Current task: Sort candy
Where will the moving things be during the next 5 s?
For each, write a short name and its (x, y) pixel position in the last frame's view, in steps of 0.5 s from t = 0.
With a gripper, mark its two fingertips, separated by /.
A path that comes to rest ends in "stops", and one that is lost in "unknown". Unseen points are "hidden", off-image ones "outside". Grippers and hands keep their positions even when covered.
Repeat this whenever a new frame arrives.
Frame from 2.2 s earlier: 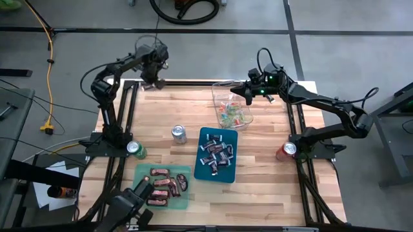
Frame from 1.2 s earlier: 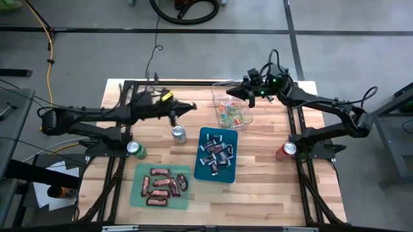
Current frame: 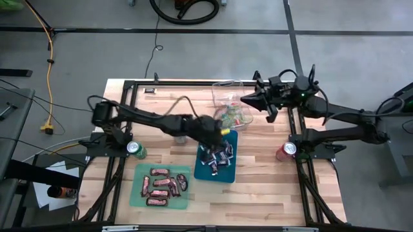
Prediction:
robot's left gripper: (226, 149)/(226, 149) (224, 160)/(224, 160) (221, 158)/(218, 163) (214, 134)/(213, 142) (198, 106)/(198, 109) (186, 112)/(186, 112) (185, 111)/(185, 111) (170, 109)/(170, 109) (168, 102)/(168, 102) (168, 95)/(168, 95) (169, 96)/(169, 96)
robot's right gripper: (241, 99)/(241, 99) (242, 102)/(242, 102) (242, 102)/(242, 102) (242, 101)/(242, 101) (242, 101)/(242, 101) (241, 96)/(241, 96) (241, 96)/(241, 96) (227, 93)/(227, 93) (255, 76)/(255, 76) (268, 90)/(272, 89) (264, 97)/(271, 94)

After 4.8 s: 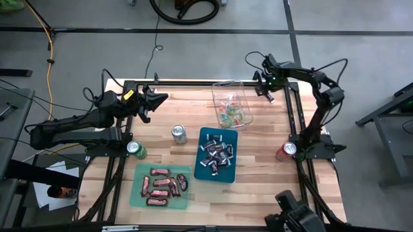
small brown and silver candy bar: (268, 97) (270, 96) (272, 93) (272, 94) (272, 94) (271, 95) (262, 90) (250, 85) (235, 94) (223, 119) (214, 145)
robot's right gripper: (263, 94)/(270, 92) (264, 98)/(270, 96) (268, 80)/(268, 80) (272, 80)/(273, 80) (266, 92)/(273, 91) (266, 96)/(272, 94) (265, 96)/(265, 96) (253, 81)/(253, 81) (230, 91)/(230, 91) (224, 120)/(224, 120) (217, 149)/(217, 149)

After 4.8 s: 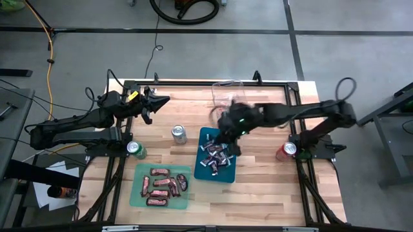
small brown and silver candy bar: (212, 140) (216, 153) stops
robot's left gripper: (170, 98)/(170, 98) (170, 98)/(170, 98) (170, 98)/(170, 98) (170, 99)/(170, 99) (171, 99)/(171, 99) (179, 93)/(179, 93) (153, 89)/(153, 89) (148, 89)/(148, 89) (151, 93)/(151, 93) (157, 101)/(157, 101) (150, 93)/(150, 93)
robot's right gripper: (214, 142)/(214, 142) (218, 152)/(218, 152) (218, 154)/(217, 149) (217, 137)/(215, 128) (232, 117)/(234, 110) (232, 116)/(235, 110) (234, 118)/(237, 112) stops

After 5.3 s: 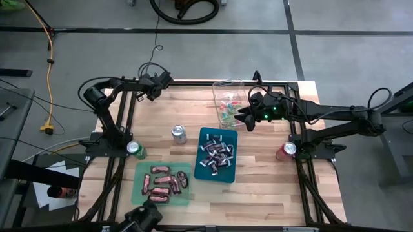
small brown and silver candy bar: hidden hidden hidden hidden hidden (151, 91) (150, 92) (164, 96) (171, 113) (172, 117) (172, 117)
green tray of pink candy bars: (161, 184) (161, 184) (161, 184) (161, 184) (161, 184) (163, 177) stops
robot's left gripper: (149, 88)/(149, 88) (152, 96)/(152, 96) (156, 104)/(156, 104) (162, 115)/(162, 115) (148, 89)/(148, 89) (147, 86)/(147, 86) (148, 87)/(148, 87) (159, 94)/(159, 94) (170, 112)/(170, 112) (167, 97)/(167, 97) (167, 118)/(167, 118)
robot's right gripper: (234, 117)/(238, 112) (234, 117)/(238, 113) (234, 120)/(237, 115) (234, 120)/(237, 115) (234, 119)/(238, 115) (235, 118)/(238, 114) (234, 120)/(238, 116) (235, 123)/(238, 120) (235, 123)/(237, 120) (234, 121)/(238, 117) (234, 116)/(239, 114)

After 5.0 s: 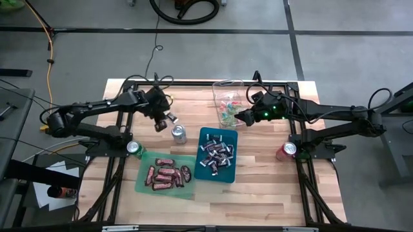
small brown and silver candy bar: (172, 117) (172, 117) (172, 118) (173, 119) hidden hidden hidden hidden (176, 116) (180, 107) (202, 117)
robot's left gripper: (167, 118)/(167, 118) (167, 111)/(166, 117) (170, 115)/(166, 121) (169, 118)/(167, 122) (167, 126)/(166, 128) (166, 123)/(166, 123) (169, 122)/(168, 124) (169, 124)/(167, 129) (169, 126)/(168, 128) (172, 103)/(172, 103) (198, 123)/(198, 123)

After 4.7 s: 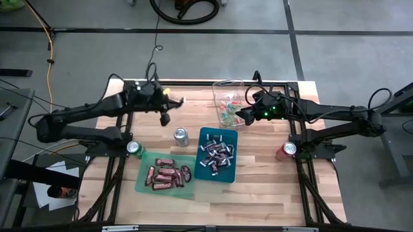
small brown and silver candy bar: (183, 101) (215, 127) hidden hidden (220, 155) stops
robot's left gripper: (178, 104)/(178, 104) (211, 131)/(211, 131) (220, 149)/(220, 149) (220, 156)/(219, 156) (220, 146)/(218, 152) (207, 115)/(207, 119) (181, 102)/(181, 102) (169, 101)/(169, 101) (162, 103)/(162, 103) (156, 104)/(156, 104) (156, 111)/(156, 111)
robot's right gripper: (236, 113)/(240, 110) (237, 114)/(241, 111) (243, 114)/(246, 111) (243, 115)/(247, 111) (243, 114)/(247, 111) (246, 110)/(250, 107) (246, 110)/(250, 107) (246, 110)/(250, 107) (246, 110)/(250, 107) (246, 110)/(250, 107) (251, 112)/(255, 108)

